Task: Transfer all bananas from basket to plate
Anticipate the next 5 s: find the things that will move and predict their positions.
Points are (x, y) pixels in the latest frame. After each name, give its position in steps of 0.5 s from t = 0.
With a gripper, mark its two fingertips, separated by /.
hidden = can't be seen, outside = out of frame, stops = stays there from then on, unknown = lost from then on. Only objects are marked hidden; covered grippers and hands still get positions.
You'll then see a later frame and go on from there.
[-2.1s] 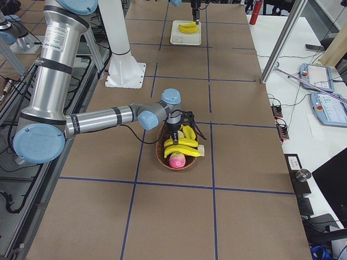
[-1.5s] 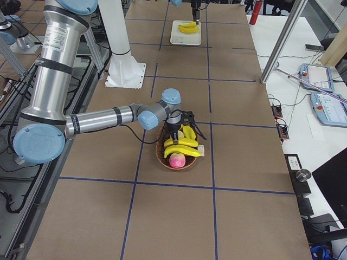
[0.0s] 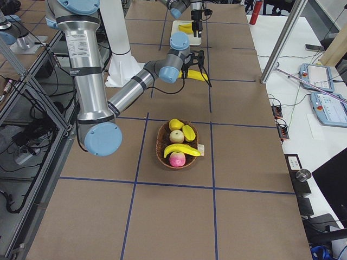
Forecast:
yellow banana: (193, 75) (187, 62) (183, 57) (179, 54) (175, 51) (174, 50) (174, 49) (179, 47) (185, 45) (190, 41) (193, 32)
robot's left gripper: (195, 38)/(200, 38) (195, 40)/(200, 37) (188, 45)/(193, 42) (183, 49)/(188, 46) (177, 53)/(181, 50) (176, 53)/(180, 50) (177, 53)/(178, 52) (178, 53)/(179, 52) (189, 48)/(190, 48) (200, 36)/(201, 37) (194, 30)/(196, 32)
robot's right gripper: (186, 69)/(186, 75) (179, 56)/(179, 62) (169, 48)/(169, 54) (167, 47)/(167, 53) (167, 47)/(167, 53) (167, 47)/(167, 53) (166, 44)/(167, 51) (166, 39)/(167, 53) (168, 41)/(169, 54) (172, 46)/(172, 59) (174, 53)/(174, 66)

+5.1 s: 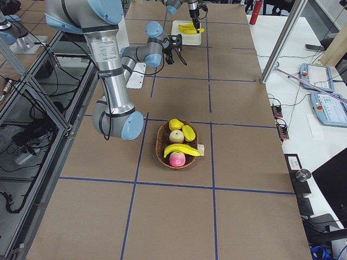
robot's right gripper: (175, 54)/(174, 67) (177, 58)/(176, 71) (182, 72)/(181, 86) (182, 96)/(182, 109) (183, 122)/(183, 135) (181, 139)/(179, 152) (177, 142)/(175, 153) (174, 140)/(173, 151) (174, 141)/(173, 150) stops

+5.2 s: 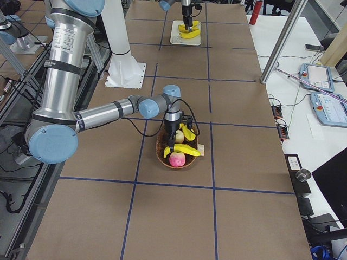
yellow banana: (182, 150) (182, 150) (182, 150) (183, 140) (185, 128) (188, 108) (190, 82) (189, 60) (182, 53) (180, 49) (179, 48)
robot's left gripper: (187, 30)/(191, 32) (187, 30)/(191, 32) (187, 30)/(190, 32) (187, 30)/(190, 33) (187, 30)/(190, 33) (187, 31)/(190, 33) (187, 33)/(191, 34) (189, 37)/(194, 34) (187, 40)/(193, 35) (182, 47)/(187, 43) (177, 50)/(182, 46)
robot's right gripper: (173, 144)/(172, 151) (172, 145)/(171, 152) (172, 146)/(171, 153) (173, 147)/(172, 151) (175, 135)/(174, 140) (180, 104)/(180, 109) (185, 74)/(185, 80) (180, 58)/(179, 64) (171, 50)/(171, 56) (168, 45)/(169, 50) (168, 45)/(168, 50)

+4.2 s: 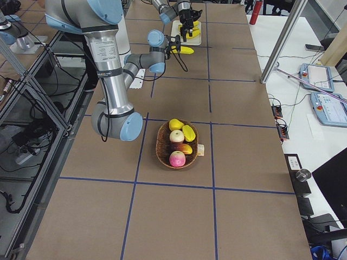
yellow banana: (181, 50) (180, 49) (179, 48) (179, 47) (181, 48) (184, 49) (188, 43) (191, 38) (190, 39) stops
robot's left gripper: (185, 43)/(190, 39) (179, 49)/(184, 45) (177, 51)/(182, 46) (178, 51)/(180, 49) (178, 52)/(180, 50) (182, 53)/(184, 52) (193, 45)/(195, 46) (191, 37)/(192, 39) (189, 37)/(191, 39) (189, 33)/(192, 38) (194, 20)/(194, 25)
robot's right gripper: (169, 47)/(170, 52) (168, 44)/(168, 50) (168, 45)/(168, 50) (168, 45)/(168, 50) (168, 43)/(168, 54) (169, 41)/(169, 55) (176, 50)/(176, 64) (181, 56)/(180, 70) (183, 58)/(182, 72) (190, 65)/(189, 79) (200, 90)/(203, 102)

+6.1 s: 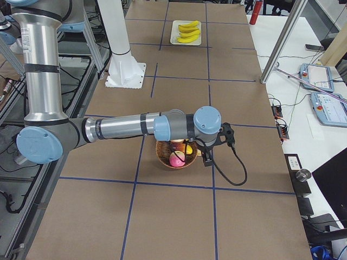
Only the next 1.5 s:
robot's right gripper: (198, 146)/(202, 165) (192, 160)/(194, 181) (191, 165)/(192, 185) (192, 164)/(193, 185)

